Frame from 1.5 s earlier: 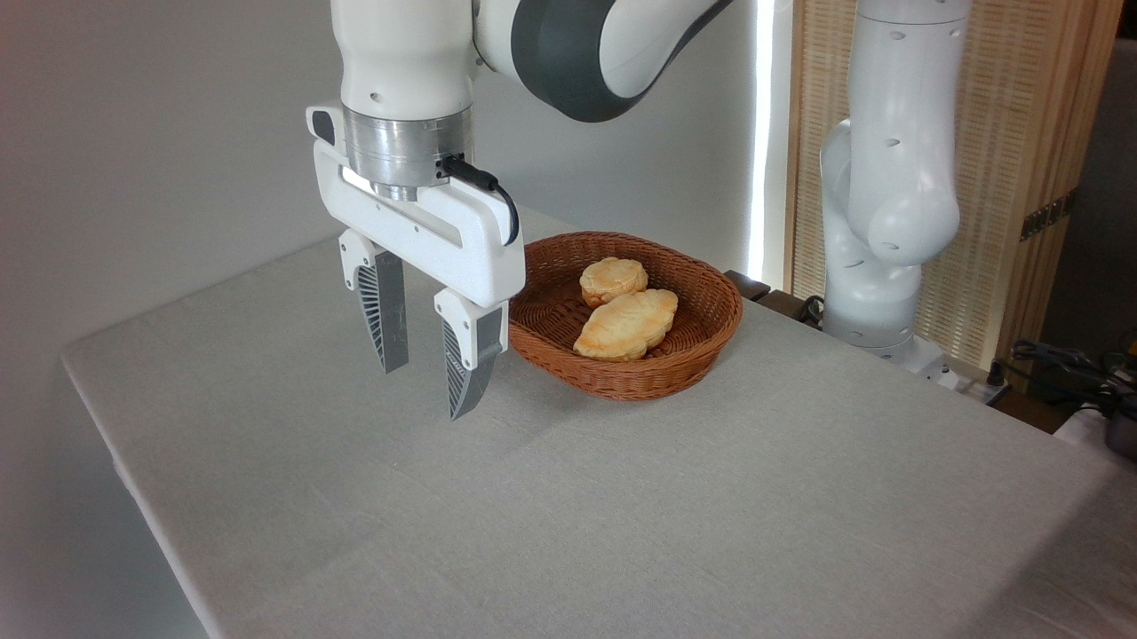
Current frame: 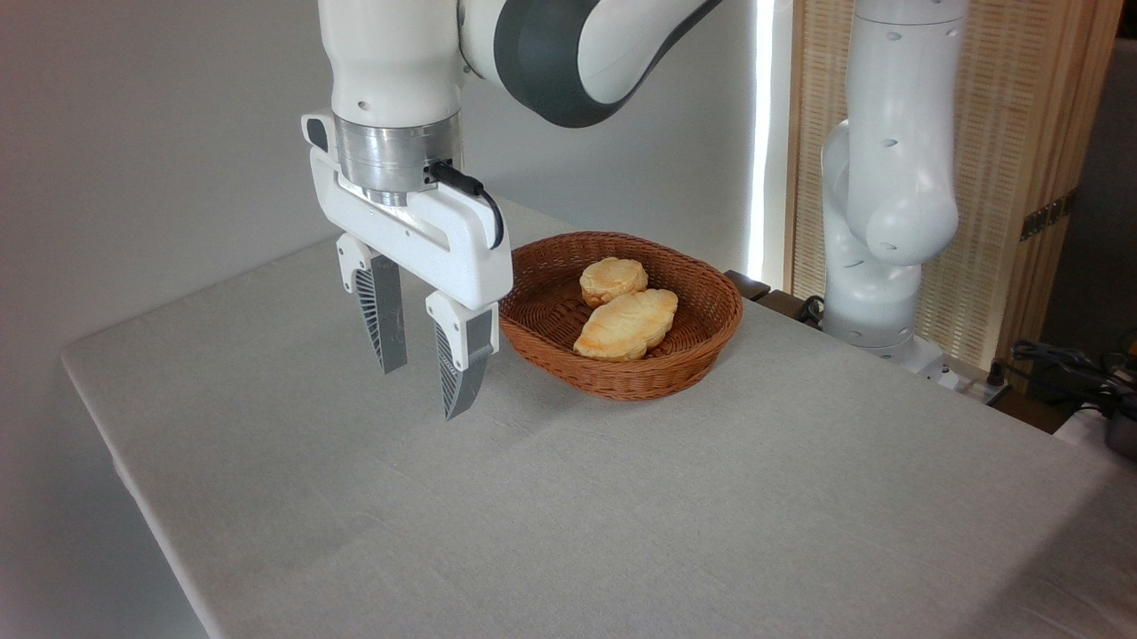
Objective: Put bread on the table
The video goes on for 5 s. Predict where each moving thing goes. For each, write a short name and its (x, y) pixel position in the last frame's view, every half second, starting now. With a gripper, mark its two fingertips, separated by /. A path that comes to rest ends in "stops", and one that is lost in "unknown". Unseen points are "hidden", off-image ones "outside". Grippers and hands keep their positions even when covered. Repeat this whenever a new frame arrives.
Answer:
small round bread roll: (613, 282) (613, 282) (613, 282) (613, 282) (613, 282) (613, 282) (613, 282) (611, 283) (610, 284) (601, 280) (554, 276)
robot gripper: (391, 371)/(449, 417) (431, 289)/(472, 335) (525, 239)/(559, 278) (569, 232)/(602, 263) (580, 241)/(608, 271) (591, 249)/(615, 279) (601, 257)/(620, 286) (604, 263)/(619, 288) (607, 269)/(618, 290) (598, 265)/(609, 285) (548, 259)/(562, 279)

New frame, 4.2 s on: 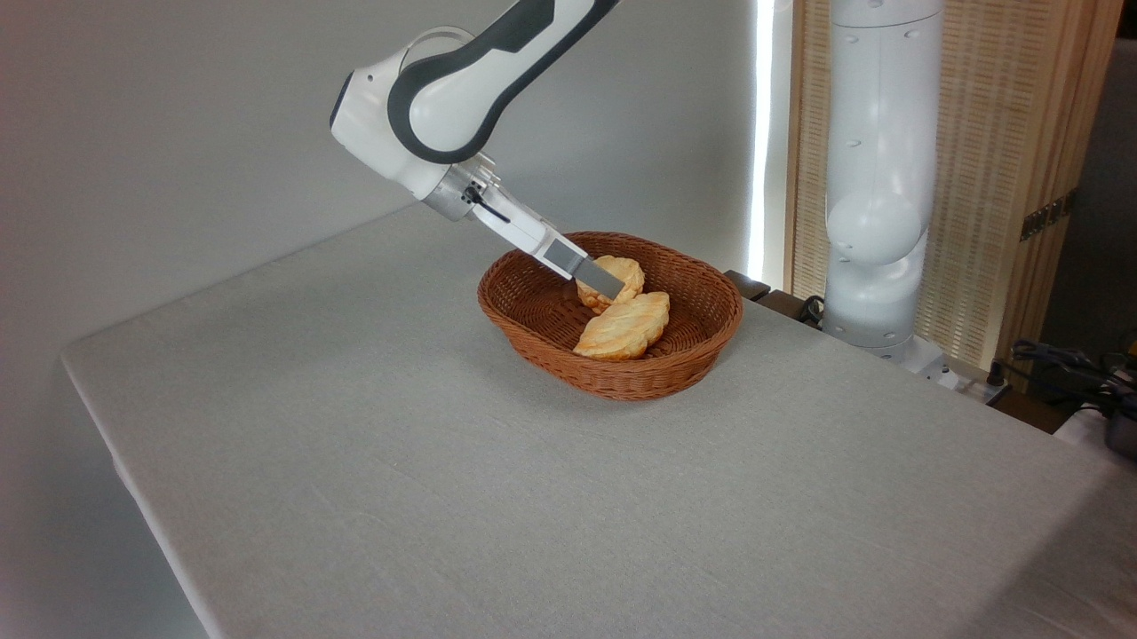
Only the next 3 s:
small round bread roll: (609, 284) (596, 277) (515, 277) (444, 320) (406, 364) (400, 374) (400, 375)
robot gripper: (608, 272)/(618, 291) (591, 261)/(603, 281) (508, 259)/(524, 279) (439, 303)/(455, 323) (421, 327)/(444, 349) (404, 324)/(438, 353) (413, 357)/(464, 390)

